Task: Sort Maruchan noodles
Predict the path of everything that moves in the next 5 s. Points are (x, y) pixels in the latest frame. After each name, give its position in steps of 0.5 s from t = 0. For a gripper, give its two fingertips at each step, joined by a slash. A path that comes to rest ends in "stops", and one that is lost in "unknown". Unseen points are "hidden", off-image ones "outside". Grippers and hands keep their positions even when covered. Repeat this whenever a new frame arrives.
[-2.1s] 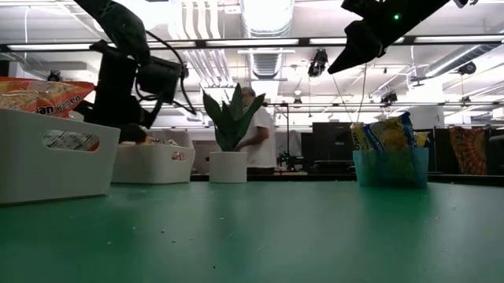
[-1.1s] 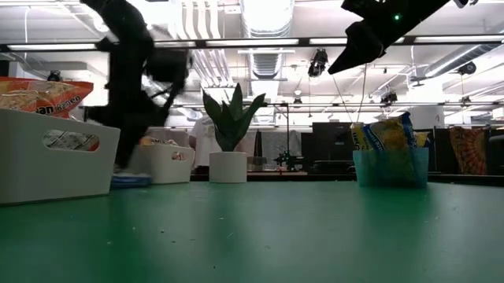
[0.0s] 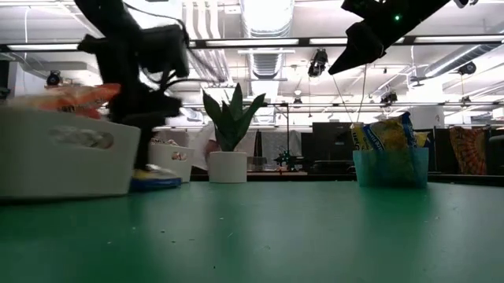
blue Maruchan ramen packet: (146, 178) (167, 175) (189, 171) (211, 173) (234, 176) (243, 177) (243, 178) (242, 178) (239, 178) (235, 178) (235, 177)
robot's left gripper: (139, 174)/(140, 174) (221, 115)/(222, 115) (202, 175)/(203, 177) (275, 143)/(275, 144) (224, 132)/(223, 133) (225, 150)/(224, 152) (233, 167)/(233, 168) (229, 155)/(228, 156) (217, 176)/(216, 177) (208, 186)/(207, 187) (209, 186)/(208, 187)
robot's right gripper: (331, 72)/(331, 72) (331, 72)/(331, 72) (330, 71)/(330, 71) (334, 80)/(334, 80) (384, 107)/(384, 107) (390, 131)/(395, 136) (363, 123)/(383, 141) (308, 135)/(331, 157) (283, 153)/(307, 170) (273, 160)/(297, 177) (258, 156)/(281, 175)

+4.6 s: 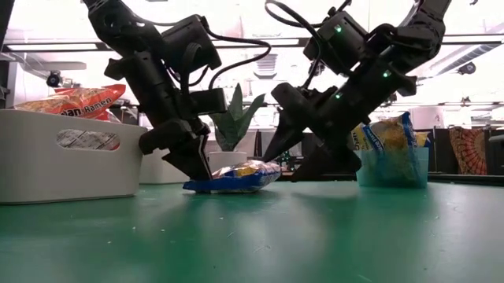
blue Maruchan ramen packet: (235, 178) (235, 177) (235, 177) (234, 175) (232, 174) (235, 164) (255, 118) (326, 96) (379, 105) (386, 144) (387, 151)
robot's left gripper: (207, 186)/(206, 187) (210, 185)/(209, 186) (213, 184)/(212, 185) (215, 183)/(214, 184) (216, 182)/(216, 183) (213, 157)/(213, 157) (214, 58)/(213, 56) (212, 36)/(211, 34) (216, 43)/(215, 42) stops
robot's right gripper: (269, 160)/(293, 177) (258, 156)/(281, 174) (254, 152)/(277, 171) (240, 161)/(258, 178) (243, 162)/(250, 168) (246, 153)/(247, 155) (256, 102)/(258, 104) (327, 62)/(328, 63) (379, 89)/(381, 88) (380, 122)/(381, 120) (381, 140)/(386, 132)

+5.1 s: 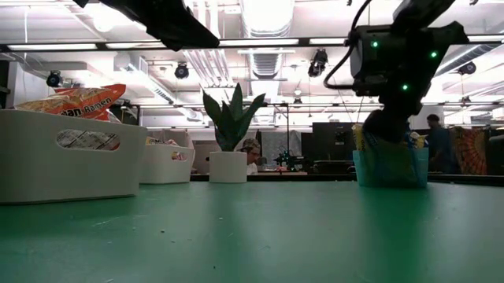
robot's left gripper: (216, 44)/(215, 42) (216, 44)/(215, 42) (216, 44)/(215, 42) (216, 45)/(215, 43) (176, 47)/(174, 45) (148, 42)/(147, 41) (131, 49)/(130, 47) (129, 61)/(128, 59) (132, 68)/(131, 66) (133, 74)/(132, 73) (133, 75)/(132, 73)
robot's right gripper: (382, 139)/(387, 131) (378, 122)/(387, 115) (369, 99)/(375, 96) (374, 134)/(374, 134) (370, 117)/(370, 117) (358, 99)/(358, 99) (377, 68)/(377, 68) (386, 84)/(386, 84) (385, 94)/(385, 94) stops

